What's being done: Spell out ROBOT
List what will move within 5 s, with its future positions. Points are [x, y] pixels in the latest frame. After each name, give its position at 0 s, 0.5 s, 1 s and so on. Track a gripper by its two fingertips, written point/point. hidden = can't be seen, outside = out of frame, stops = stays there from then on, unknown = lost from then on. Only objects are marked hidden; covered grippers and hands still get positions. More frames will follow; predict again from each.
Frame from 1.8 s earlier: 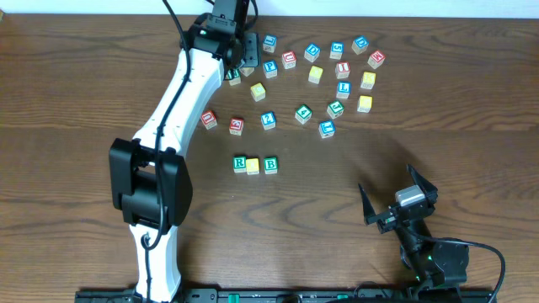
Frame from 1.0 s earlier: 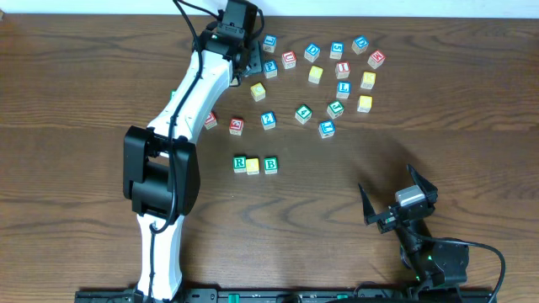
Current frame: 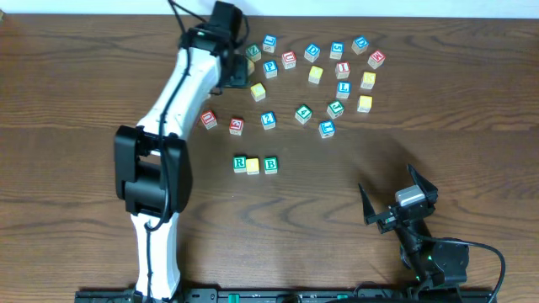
robot's left gripper: [217, 75]/[241, 77] [132, 57]/[172, 58] [130, 68]/[178, 71] stops
robot's right gripper: [361, 185]/[404, 167] [361, 185]/[404, 167] [361, 185]/[404, 167] [361, 185]/[404, 167] [365, 180]/[410, 163] [371, 137]/[419, 117] [339, 45]/[380, 27] [293, 39]/[331, 34] [304, 59]/[325, 62] [308, 71]/[324, 73] [312, 74]/[319, 74]

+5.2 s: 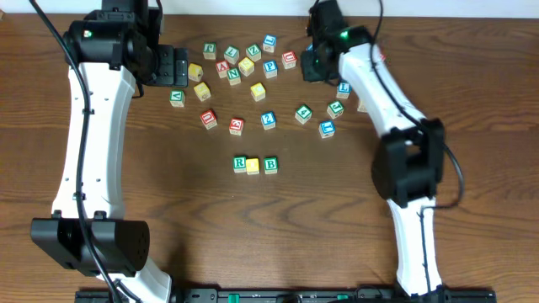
yellow O block: hidden [302, 138] [296, 152] [290, 161] [292, 165] stops
blue T block: [327, 129] [327, 129] hidden hidden hidden hidden [327, 129] [327, 129] [327, 129] [326, 130] [319, 140]
robot's right gripper: [311, 72]/[318, 71] [299, 134]/[306, 133] [288, 157]/[294, 156] [285, 161]/[291, 160] [282, 165]/[296, 162] [290, 121]/[309, 118] [320, 107]/[339, 100] [324, 121]/[333, 104] [333, 125]/[334, 108] [328, 137]/[327, 123] [321, 132]/[322, 125]

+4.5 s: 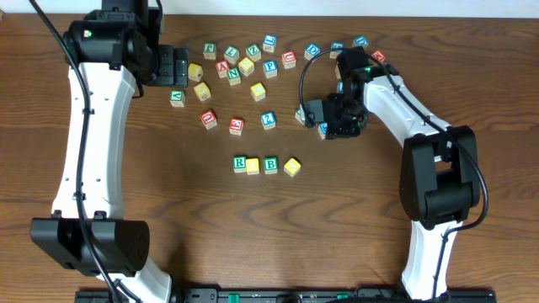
blue T block: [326, 130] [319, 140] [311, 151] [312, 157] [312, 157] [312, 157] hidden hidden hidden hidden [312, 157]
robot's right gripper: [328, 137]/[327, 123] [321, 132]/[322, 125] [307, 154]/[314, 151] [305, 163]/[319, 161] [306, 160]/[325, 155] [288, 166]/[299, 156] [290, 172]/[297, 164] [292, 171]/[298, 167] [284, 164]/[293, 163] [279, 162]/[295, 161] [319, 148]/[335, 148]

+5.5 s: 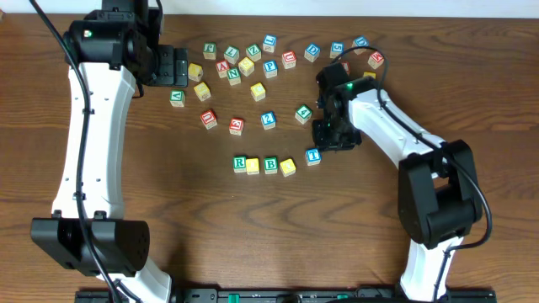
green B block: [270, 165] [270, 165] [270, 165] [270, 165] [270, 165] [257, 167] stops
yellow O block: [287, 167] [287, 167] [287, 167] [287, 167] [284, 167] [270, 170] stops
blue T block: [312, 157] [312, 157] [312, 157] [308, 158] [296, 164] [283, 166] stops
robot's right gripper: [321, 149]/[333, 148] [328, 145]/[339, 145] [324, 149]/[334, 149] [317, 155]/[325, 153] [305, 165]/[311, 164] [291, 165]/[303, 165] [304, 142]/[321, 140] [329, 102]/[368, 100] [328, 103]/[368, 100] [332, 95]/[374, 92] [409, 104]/[456, 109]

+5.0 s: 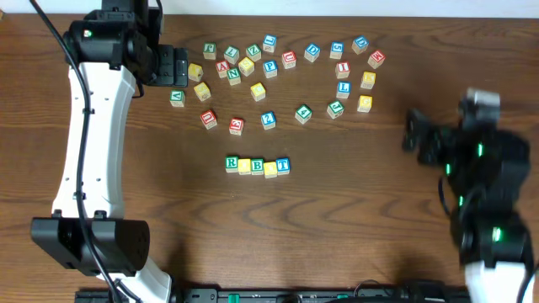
robot's left gripper: [130, 68]/[178, 72] [131, 69]/[179, 72] [131, 69]/[178, 72] [131, 69]/[178, 72] [131, 69]/[178, 72] [131, 69]/[179, 72] [131, 69]/[179, 72] [131, 69]/[179, 72] [131, 69]/[178, 72] [129, 63]/[178, 66] [95, 12]/[156, 14]
robot's right gripper: [409, 104]/[456, 109] [389, 209]/[429, 217] [393, 201]/[433, 209] [393, 201]/[433, 209] [393, 201]/[433, 209] [430, 159]/[476, 171] [419, 166]/[461, 179] stops

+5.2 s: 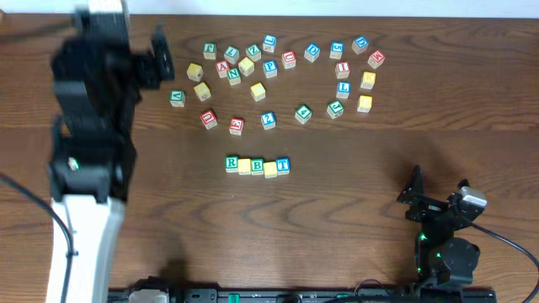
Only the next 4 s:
robot's left gripper: [96, 21]/[156, 21] [107, 133]/[162, 130] [115, 161]/[167, 157] [129, 168]/[177, 165] [140, 176]/[184, 174] stops

